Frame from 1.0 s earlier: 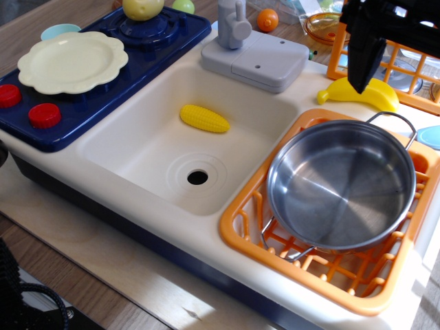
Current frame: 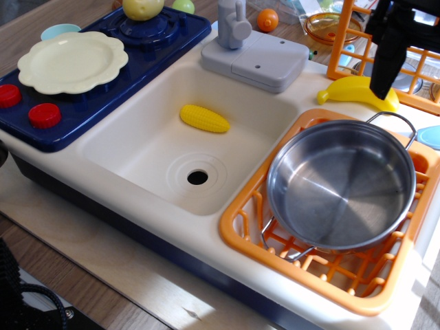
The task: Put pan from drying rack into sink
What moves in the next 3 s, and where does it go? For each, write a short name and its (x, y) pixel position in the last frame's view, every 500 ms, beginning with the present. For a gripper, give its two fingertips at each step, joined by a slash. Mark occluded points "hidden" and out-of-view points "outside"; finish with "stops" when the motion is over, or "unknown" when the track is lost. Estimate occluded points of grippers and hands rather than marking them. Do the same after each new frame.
silver two-handled pan: (342, 186) (342, 186) (342, 186) (344, 174) (353, 115) (287, 93) (202, 116)
black robot gripper: (381, 98)/(439, 122) (379, 146)/(439, 169) (381, 185)/(434, 202) (394, 184)/(424, 190) (417, 134)/(432, 138) (347, 119)/(364, 126) (245, 141)/(260, 151)

